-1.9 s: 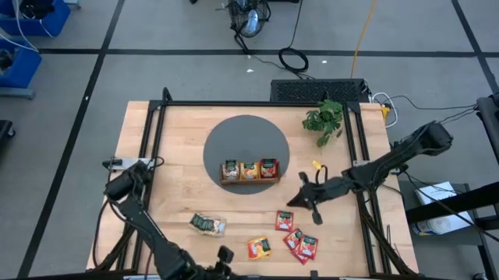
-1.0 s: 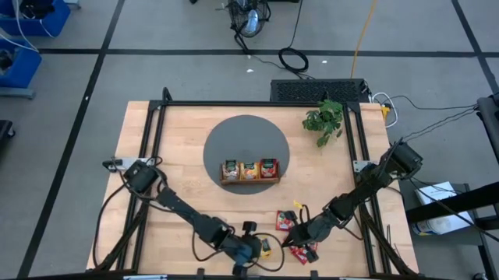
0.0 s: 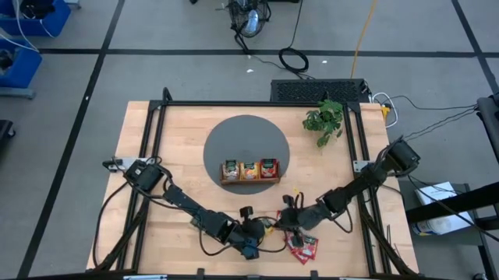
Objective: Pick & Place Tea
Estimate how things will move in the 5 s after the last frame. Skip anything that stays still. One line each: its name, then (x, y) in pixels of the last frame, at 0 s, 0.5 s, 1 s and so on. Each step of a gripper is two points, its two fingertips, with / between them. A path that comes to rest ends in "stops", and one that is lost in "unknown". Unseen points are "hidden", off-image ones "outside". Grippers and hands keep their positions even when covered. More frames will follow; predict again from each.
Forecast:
yellow tea packet: (264, 227) (265, 225) (266, 221) (267, 218) (267, 218) (260, 221) (259, 221) (260, 218) (263, 212) stops
yellow tea packet: (264, 229) (266, 227) (269, 223) (270, 219) (271, 219) (260, 222) (260, 222) (262, 220) (265, 215) stops
robot's left gripper: (261, 228)/(262, 233) (262, 227)/(263, 231) (264, 222)/(265, 226) (267, 218)/(268, 222) (267, 217)/(268, 221) (264, 227)/(264, 232) (260, 231)/(260, 236) (261, 226)/(262, 231) (266, 221)/(266, 226) stops
robot's right gripper: (273, 227)/(273, 227) (274, 221)/(274, 216) (273, 217)/(274, 212) (275, 216)/(275, 212) (276, 216)/(276, 215) (275, 214)/(275, 214) (275, 216)/(275, 216) (274, 218)/(274, 214) (272, 214)/(272, 210) stops

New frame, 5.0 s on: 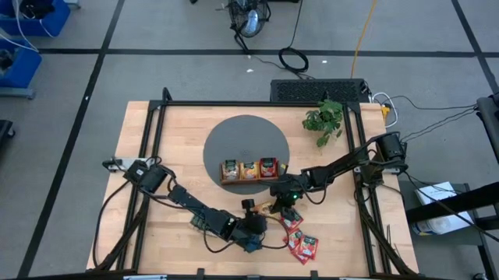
yellow tea packet: (264, 209) (265, 211) (266, 213) (269, 196) (255, 175) hidden hidden hidden hidden hidden hidden
robot's left gripper: (266, 218)/(266, 222) (260, 233)/(260, 238) (258, 225)/(259, 230) (251, 229)/(252, 234) (233, 241)/(233, 246) (230, 245)/(231, 250) (230, 245)/(231, 250) (230, 245)/(230, 250) (229, 247)/(230, 251) (221, 247)/(222, 252) (213, 242)/(215, 247)
robot's right gripper: (272, 212)/(272, 212) (272, 212)/(272, 212) (276, 215)/(276, 215) (277, 199)/(277, 199) (267, 172)/(267, 172) (258, 162)/(258, 162) (258, 163)/(258, 163) (259, 165)/(257, 162) (255, 165)/(253, 158) (254, 215)/(254, 213) (266, 227)/(266, 227)

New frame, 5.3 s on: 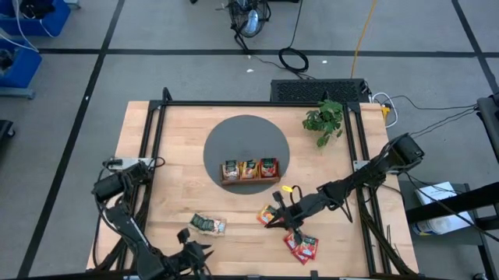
robot's left gripper: (212, 246)/(214, 251) (210, 246)/(212, 251) (212, 236)/(213, 241) (211, 239)/(213, 244) (210, 232)/(213, 236) (205, 226)/(208, 230) (213, 230)/(214, 234) (203, 240)/(205, 244) (208, 228)/(210, 232) (214, 221)/(216, 226) (210, 235)/(211, 239)
robot's right gripper: (265, 227)/(265, 227) (244, 237)/(244, 237) (230, 221)/(230, 221) (236, 219)/(236, 219) (227, 221)/(227, 221) (233, 226)/(233, 226) (235, 224)/(235, 224) (231, 224)/(230, 222) (232, 223)/(229, 219) stops

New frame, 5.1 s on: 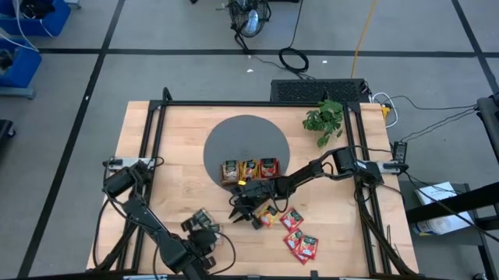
grey tea packet: (214, 235) (220, 230) (225, 225) (228, 222) (230, 222) (235, 223) (237, 203) (238, 181) (237, 174) (236, 170) (235, 168)
grey tea packet: (207, 223) (212, 218) (216, 212) (219, 209) stops
robot's left gripper: (208, 235)/(210, 240) (214, 224)/(216, 228) (216, 222)/(218, 226) (221, 221)/(222, 226) (221, 220)/(223, 224) (226, 227)/(228, 232) (222, 236)/(223, 241) (222, 235)/(223, 239) (217, 238)/(219, 243) stops
robot's right gripper: (231, 222)/(229, 218) (231, 219)/(229, 214) (235, 219)/(232, 215) (236, 214)/(235, 210) (239, 217)/(238, 216) (239, 216)/(239, 216) (238, 203)/(238, 203) (243, 171)/(243, 171) (239, 159)/(239, 159) (238, 162)/(238, 162) (239, 163)/(239, 163)

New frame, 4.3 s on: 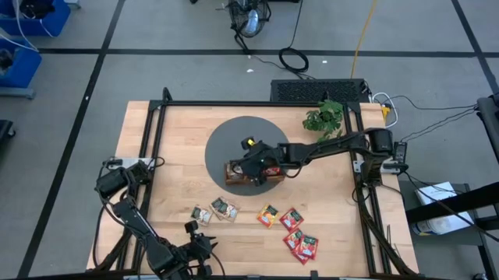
robot's right gripper: (238, 162)/(238, 162) (239, 163)/(239, 163) (241, 169)/(240, 167) (239, 169)/(237, 162) (235, 166)/(234, 160) (234, 171)/(234, 169) (233, 168)/(232, 165) (235, 162)/(235, 160) (237, 157)/(237, 155) (238, 162)/(239, 156) (236, 156)/(238, 146)

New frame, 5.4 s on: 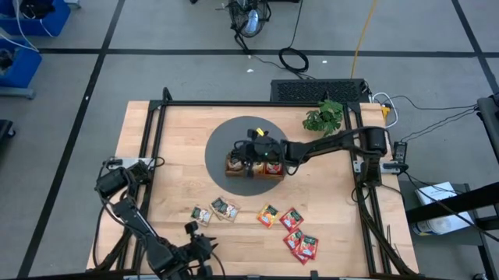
robot's left gripper: (217, 239)/(218, 243) (217, 239)/(219, 244) (217, 239)/(219, 244) (217, 239)/(219, 244) (217, 239)/(219, 244) (217, 239)/(218, 244) (217, 240)/(218, 245) (218, 233)/(220, 237) (205, 176)/(208, 179) (209, 163)/(212, 166) (216, 161)/(219, 164)
robot's right gripper: (231, 153)/(231, 150) (228, 159)/(228, 159) (231, 173)/(231, 173) (229, 167)/(229, 167) (232, 157)/(232, 157) (231, 159)/(231, 159) (244, 152)/(244, 152) (270, 142)/(270, 142) (284, 170)/(284, 170) (290, 182)/(290, 182) (280, 185)/(280, 185)

